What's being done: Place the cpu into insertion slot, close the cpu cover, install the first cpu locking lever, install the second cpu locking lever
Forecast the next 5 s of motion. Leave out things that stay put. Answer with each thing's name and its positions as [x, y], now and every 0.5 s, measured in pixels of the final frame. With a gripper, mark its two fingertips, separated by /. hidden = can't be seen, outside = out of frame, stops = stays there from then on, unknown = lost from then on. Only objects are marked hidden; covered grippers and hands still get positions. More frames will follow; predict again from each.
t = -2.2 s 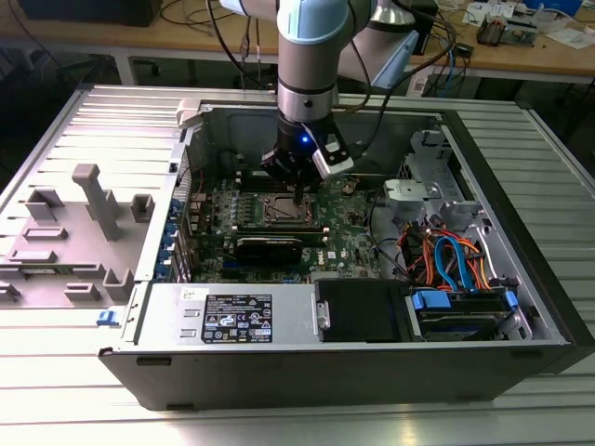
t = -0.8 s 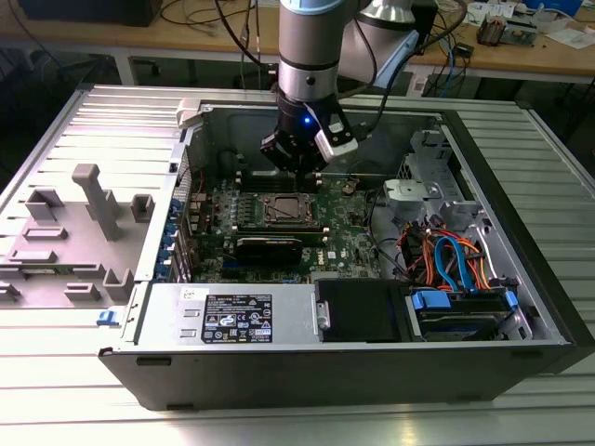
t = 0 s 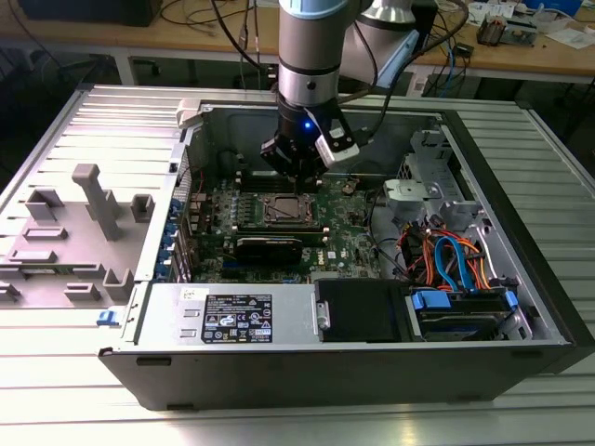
gripper: [300, 190]/[299, 190] [300, 193]/[300, 193] [300, 190]/[300, 190] [301, 194]/[300, 194] [301, 202]/[301, 202] [302, 208]/[301, 208] [302, 209]/[301, 209] [302, 209]/[302, 209] [302, 209]/[302, 209] [302, 208]/[301, 208] [292, 209]/[292, 209]

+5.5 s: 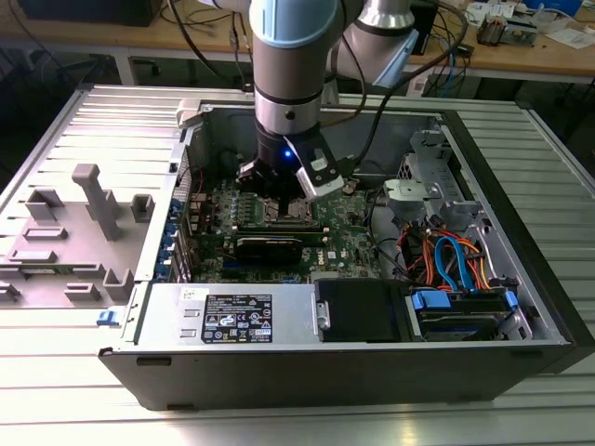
gripper: [284, 211]/[284, 211] [281, 212]/[281, 212] [278, 213]/[278, 213] [277, 214]/[276, 214] [276, 215]/[276, 215] [276, 215]/[276, 215] [276, 215]/[276, 215] [276, 215]/[276, 215] [274, 218]/[273, 218] stops

